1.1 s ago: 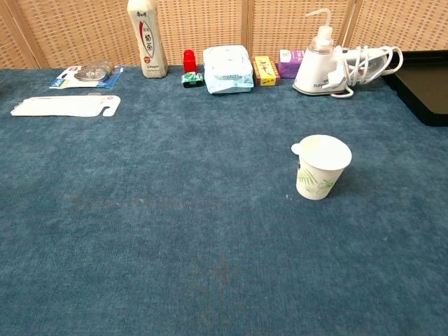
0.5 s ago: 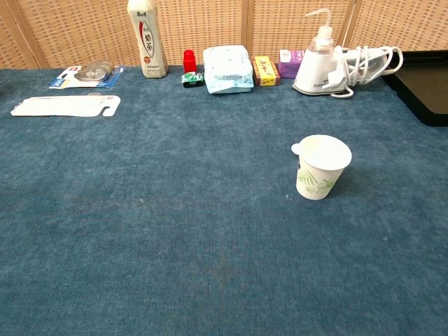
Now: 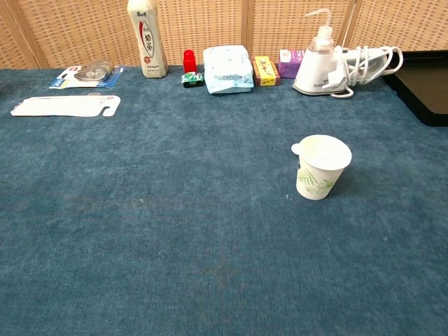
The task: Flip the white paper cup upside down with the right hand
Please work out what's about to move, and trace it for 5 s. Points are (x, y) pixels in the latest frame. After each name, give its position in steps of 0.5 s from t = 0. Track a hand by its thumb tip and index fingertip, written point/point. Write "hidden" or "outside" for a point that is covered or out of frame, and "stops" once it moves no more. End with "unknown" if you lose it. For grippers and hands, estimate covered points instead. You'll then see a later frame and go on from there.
white paper cup: (321, 167) (321, 167) (321, 167) (321, 167) (322, 167) (323, 168) (317, 157) (311, 145) (322, 150) stops
five-fingered robot hand: outside (391, 105)/(382, 77) (340, 144)/(334, 108) (317, 166)/(313, 131) (309, 173)/(311, 137) (304, 171)/(316, 139) (296, 150)/(312, 128) (299, 122)/(309, 111) (317, 117)/(316, 108) (312, 143)/(309, 126) (307, 153)/(302, 128)

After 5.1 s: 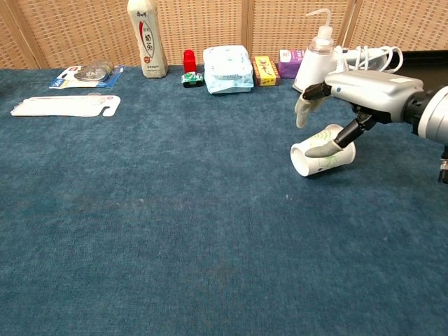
white paper cup: (324, 150) (323, 150) (321, 151) (317, 149) (312, 139) (306, 126) (289, 121) (283, 124) (287, 129) (296, 132) (302, 134)
five-fingered robot hand: (306, 154)/(300, 127) (316, 167)/(302, 136) (318, 169)/(302, 140) (316, 172)/(296, 144) (314, 162)/(293, 136) (302, 139)/(289, 115) (283, 117)/(278, 97) (276, 116)/(275, 98) (284, 119)/(280, 98) (297, 112)/(287, 82) (319, 93)/(310, 63)

